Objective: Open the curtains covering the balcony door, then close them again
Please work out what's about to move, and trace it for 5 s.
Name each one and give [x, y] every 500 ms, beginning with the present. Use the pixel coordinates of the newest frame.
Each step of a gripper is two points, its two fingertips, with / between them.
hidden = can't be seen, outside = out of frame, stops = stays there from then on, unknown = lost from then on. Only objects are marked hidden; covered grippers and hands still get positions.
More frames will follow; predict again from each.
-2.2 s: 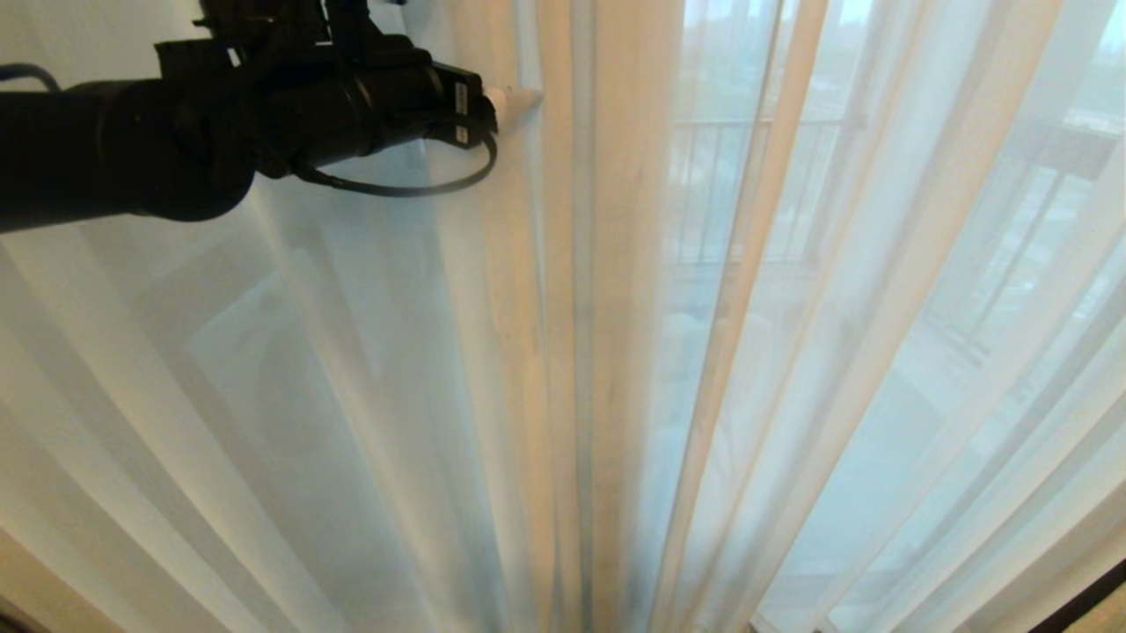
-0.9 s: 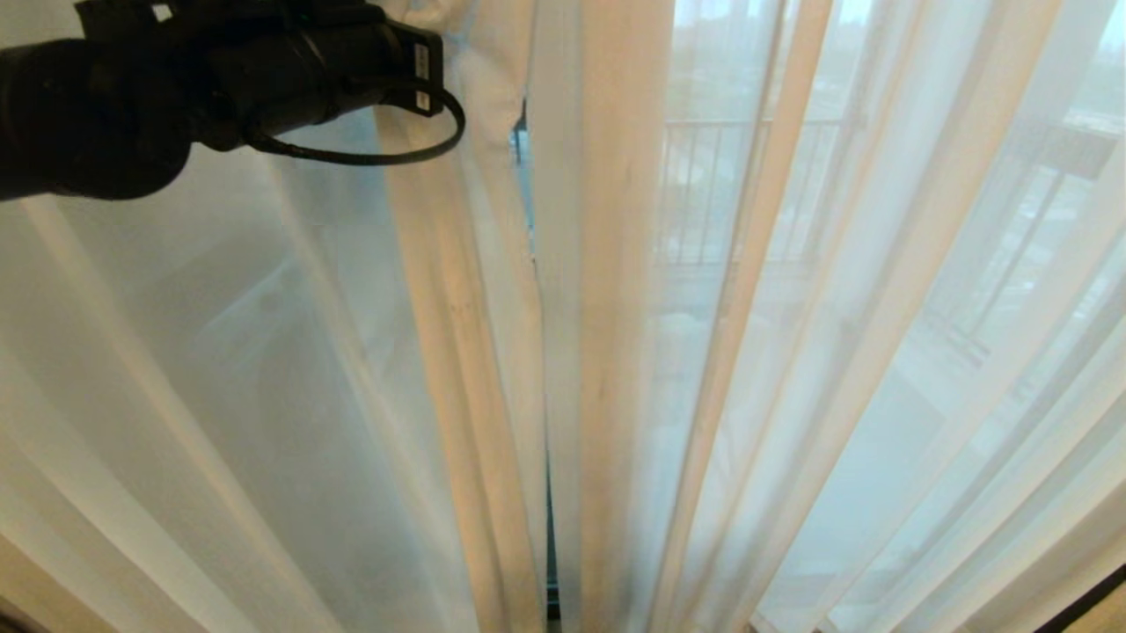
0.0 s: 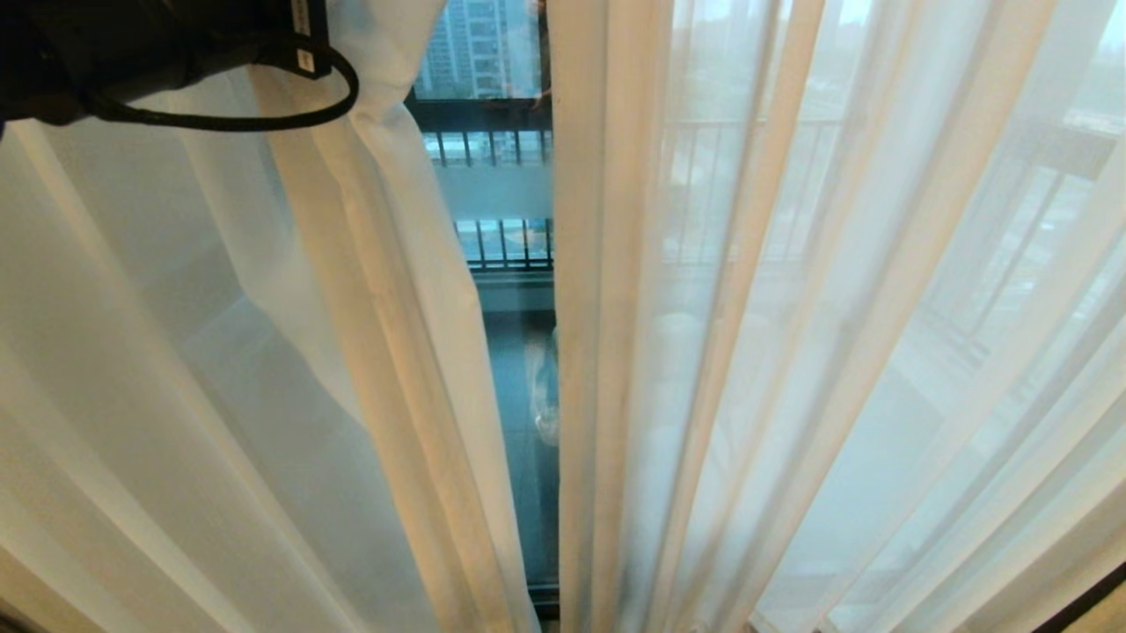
white sheer curtain: [239, 329] [215, 335] [194, 341] [179, 345] [174, 347] [169, 349] [165, 351] [165, 354] [170, 354] [180, 348] [194, 339]
white sheer curtain: [839, 313] [846, 313] [846, 313] [846, 313] [845, 313] [843, 313] [847, 313] [856, 314] [878, 318] [917, 328] [954, 341]
robot's left gripper: outside outside [172, 5]/[178, 6] [129, 50]/[135, 50] [117, 88]/[123, 89] [111, 96]/[117, 96] [104, 109]/[110, 109] [90, 115]/[96, 115] stops

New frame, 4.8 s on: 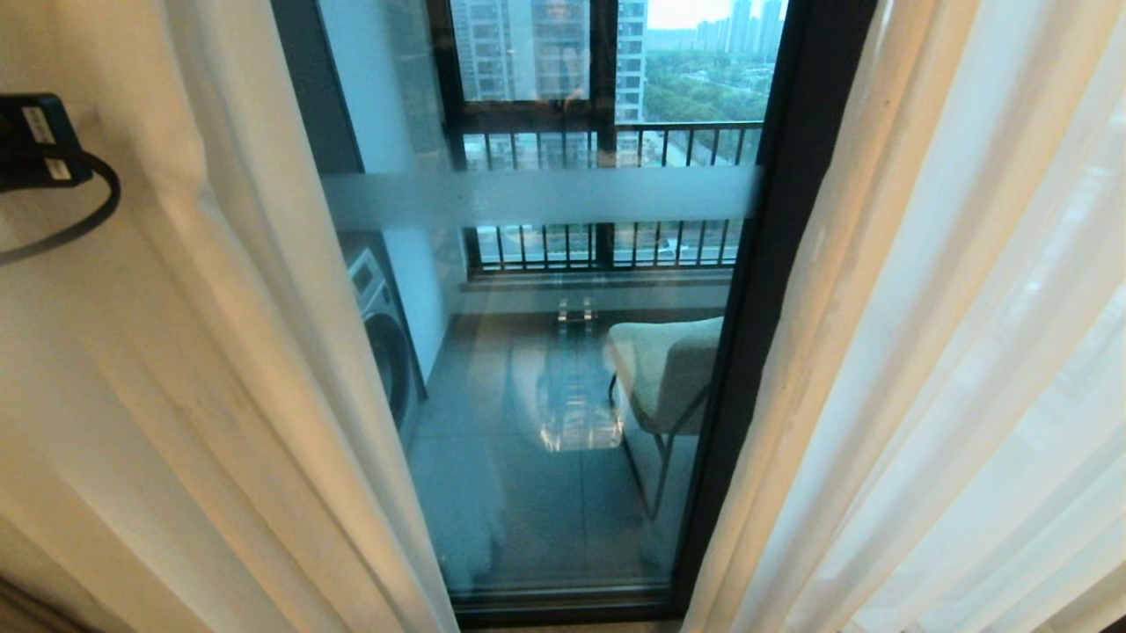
white sheer curtain: [186, 343] [205, 334] [214, 329] [210, 327] stops
white sheer curtain: [941, 334] [973, 352] [1001, 384] [1025, 442] [1036, 477] stops
robot's left gripper: [82, 118]/[88, 118] [82, 118]/[88, 118] [79, 119]/[84, 119] [77, 120]/[83, 120] [77, 125]/[83, 125] [76, 129]/[82, 129] [48, 143]/[113, 142] [9, 136]/[126, 133] outside/[126, 116] [18, 90]/[131, 88] [83, 74]/[89, 74]

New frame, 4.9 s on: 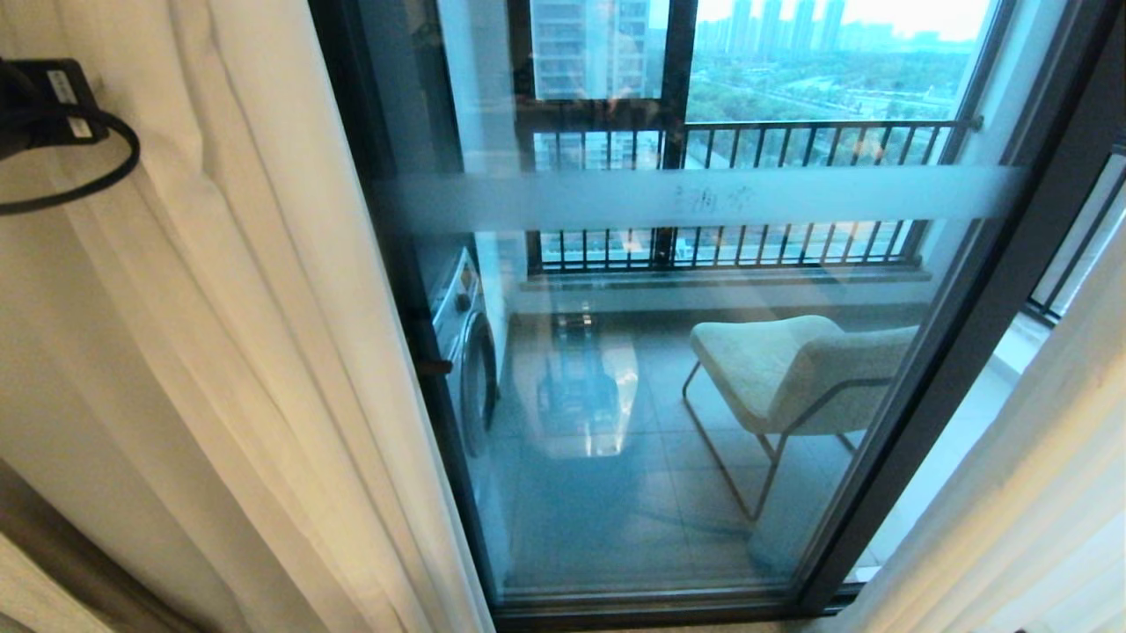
white sheer curtain: [204, 329] [194, 335] [144, 372] [102, 424] [96, 457] [98, 480] stops
robot's left gripper: [80, 78]/[95, 77] [5, 32]/[11, 31] outside outside outside outside outside outside outside outside outside

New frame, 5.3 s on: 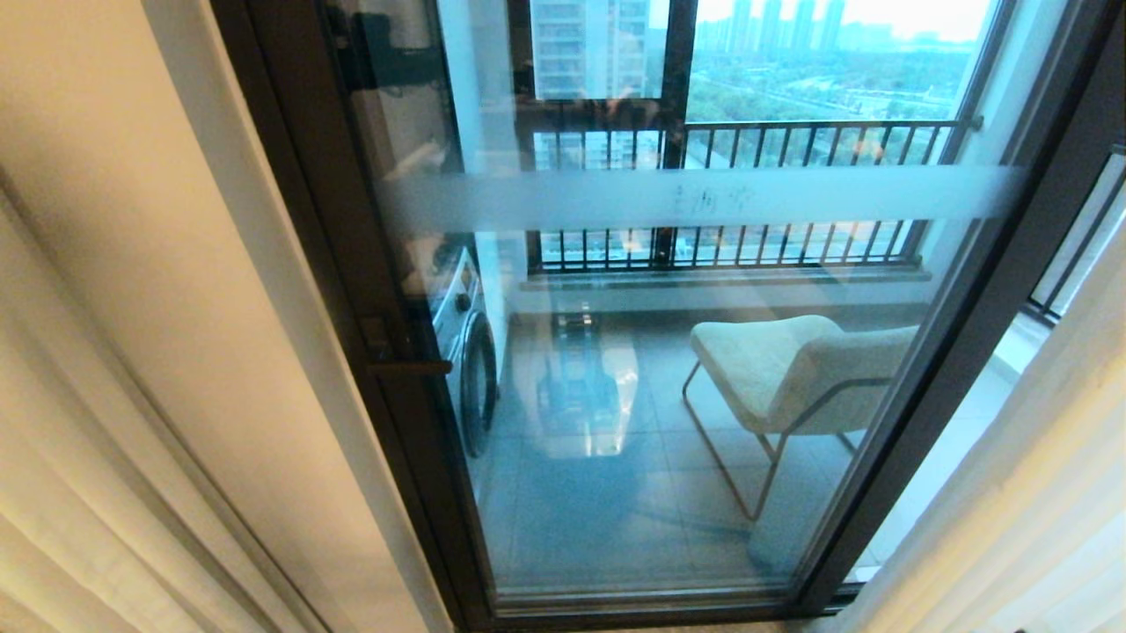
white sheer curtain: [99, 484] [99, 484] [99, 484] [99, 484] [99, 484] [99, 484] [99, 484] [99, 484] [96, 494] [88, 518] [77, 542]
white sheer curtain: [1034, 475] [1034, 475] [1034, 475] [1034, 475] [1034, 475] [1034, 475] [1034, 475] [1034, 475] [1028, 456] [1005, 393] [980, 355]
robot's left gripper: outside [24, 194]/[28, 194] [115, 424]/[119, 424] [81, 617]/[85, 618] outside stops

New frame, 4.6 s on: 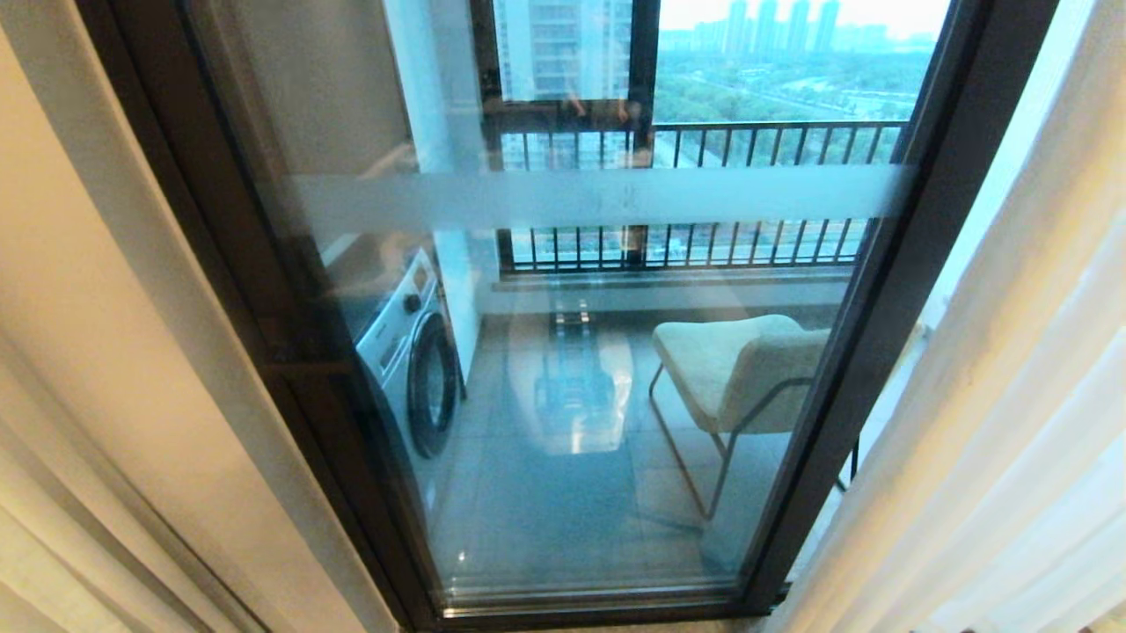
white sheer curtain: [86, 524] [75, 546] [63, 564] [58, 572] stops
white sheer curtain: [999, 378] [975, 351] [948, 336] [928, 331] stops
robot's right gripper: outside outside outside outside outside outside outside outside [987, 180]/[988, 179] [860, 148]/[881, 141] [822, 179]/[870, 156]

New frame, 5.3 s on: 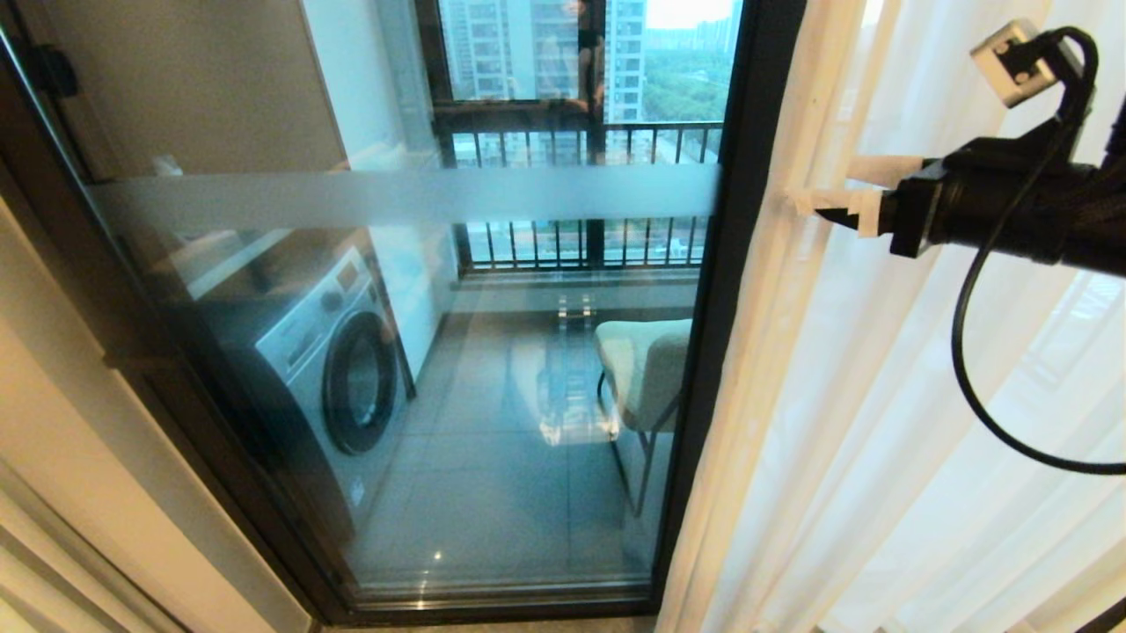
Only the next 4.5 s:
white sheer curtain: [922, 329] [914, 326] [920, 331] [932, 333] [942, 335] [951, 337] [962, 341] [968, 343] stops
robot's right gripper: [788, 179]/[842, 153] [745, 144]/[816, 123] [780, 116]/[869, 106] [826, 87]/[924, 80] [858, 78]/[959, 71] [886, 79]/[963, 74] [948, 28]/[952, 28] outside [995, 5]/[999, 5] [997, 7]/[1001, 7]

